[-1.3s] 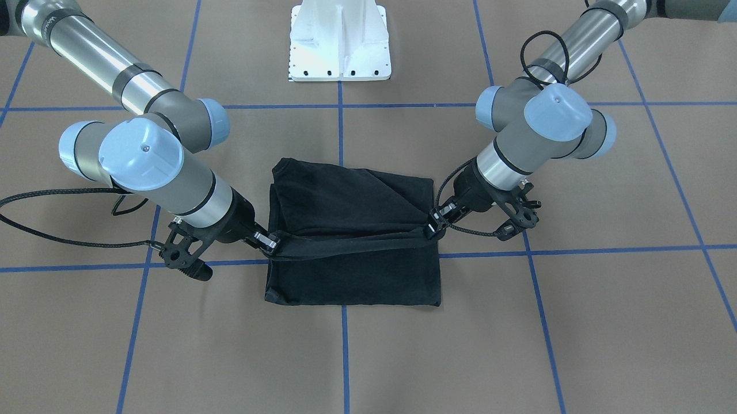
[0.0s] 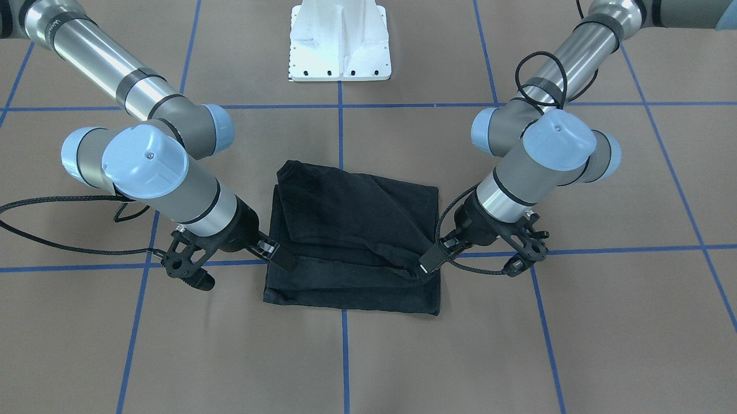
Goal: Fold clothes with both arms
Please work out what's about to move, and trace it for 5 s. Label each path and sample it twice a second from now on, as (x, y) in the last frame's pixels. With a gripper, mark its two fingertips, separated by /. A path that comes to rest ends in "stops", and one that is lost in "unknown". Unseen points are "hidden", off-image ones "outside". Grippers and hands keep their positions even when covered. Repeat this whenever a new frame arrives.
robot's left gripper: (446, 258)/(420, 275) (462, 265)/(435, 284) (468, 266)/(441, 286) stops
robot's right gripper: (291, 267)/(260, 249) (317, 249)/(281, 234) (323, 241)/(283, 237) (318, 238)/(279, 241) (317, 232)/(285, 235) (311, 232)/(286, 235) (298, 236)/(295, 237) (294, 237)/(293, 237) (287, 239)/(286, 239) (279, 250)/(278, 250) (275, 259)/(274, 259)

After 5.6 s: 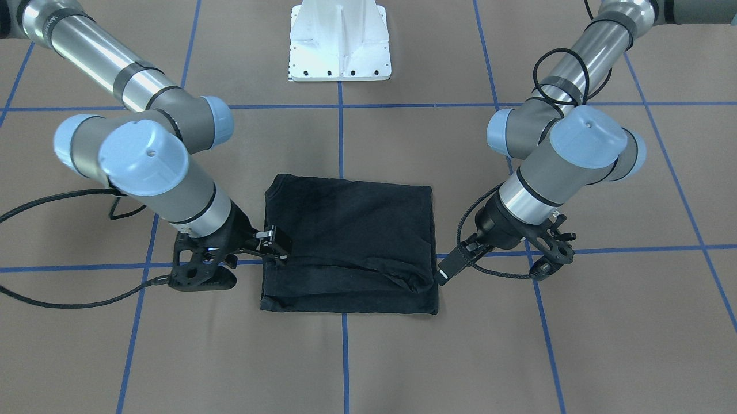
robot's left gripper: (467, 263)/(439, 281) (515, 251)/(483, 258) (621, 249)/(585, 249) (725, 242)/(679, 239) outside outside outside outside outside outside outside
robot's right gripper: (283, 262)/(240, 265) (217, 283)/(169, 285) (105, 297)/(52, 303) (1, 283)/outside outside outside outside outside outside outside outside

